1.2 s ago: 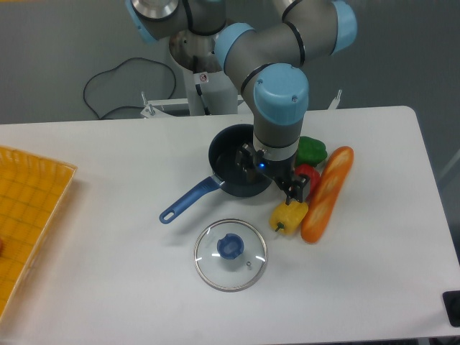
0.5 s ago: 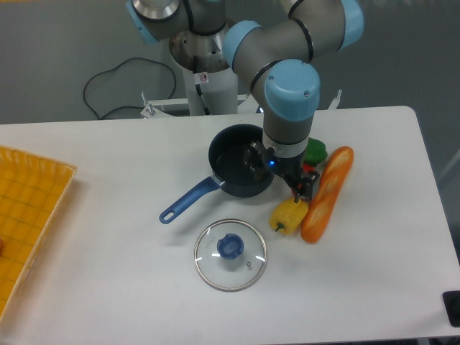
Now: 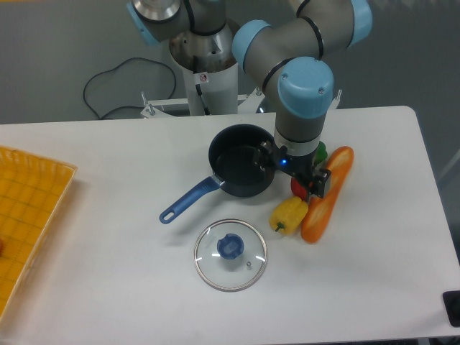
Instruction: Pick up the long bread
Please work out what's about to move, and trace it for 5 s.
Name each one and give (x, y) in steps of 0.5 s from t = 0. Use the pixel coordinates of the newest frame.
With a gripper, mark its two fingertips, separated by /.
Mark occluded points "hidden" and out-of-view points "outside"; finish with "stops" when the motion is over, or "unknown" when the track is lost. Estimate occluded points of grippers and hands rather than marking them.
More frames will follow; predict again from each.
gripper: (308, 197)/(270, 177) (323, 201)/(285, 183) (353, 199)/(314, 184) (365, 194)/(327, 179) (360, 204)/(323, 188) (358, 204)/(320, 188) (356, 205)/(319, 189) (350, 206)/(314, 190) (346, 212)/(312, 196) (347, 216)/(313, 200) (344, 217)/(312, 202)

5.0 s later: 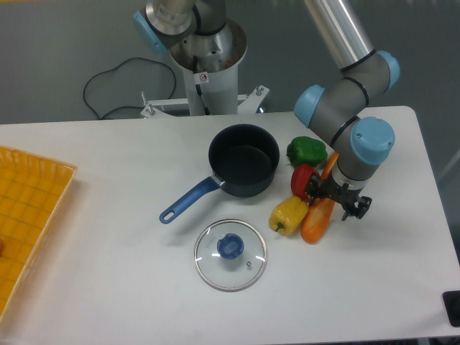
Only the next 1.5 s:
gripper: (344, 217)/(312, 202) (340, 217)/(316, 206) (332, 214)/(325, 211) (336, 210)/(332, 209)

